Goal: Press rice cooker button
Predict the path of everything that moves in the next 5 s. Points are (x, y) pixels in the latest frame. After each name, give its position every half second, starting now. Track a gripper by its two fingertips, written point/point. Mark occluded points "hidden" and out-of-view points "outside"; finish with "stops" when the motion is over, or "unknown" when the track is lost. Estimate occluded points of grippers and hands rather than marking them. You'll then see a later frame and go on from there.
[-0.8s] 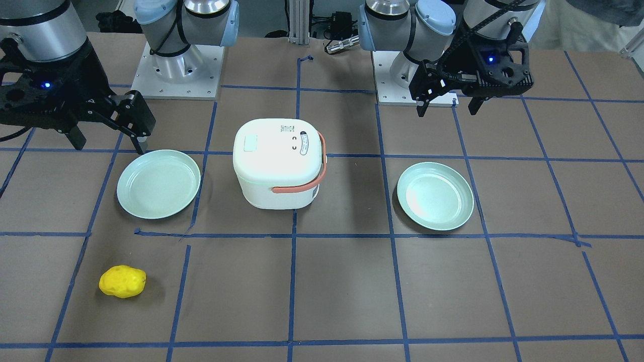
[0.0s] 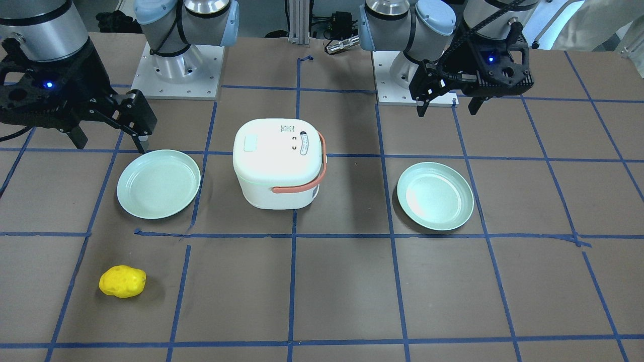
white rice cooker lid: (278, 150) (278, 150) (278, 150) (278, 150) (278, 150) (278, 150) (279, 146) (284, 136) (295, 131) (307, 126) (315, 122)
robot's right gripper: (142, 150)/(85, 145) (146, 149)/(89, 145) (191, 147)/(163, 146) (225, 143)/(225, 143) (242, 147)/(242, 147) (245, 149)/(245, 149) (239, 152)/(233, 152) (216, 151)/(173, 148) (166, 151)/(111, 148) (157, 152)/(101, 149) (156, 151)/(100, 149)

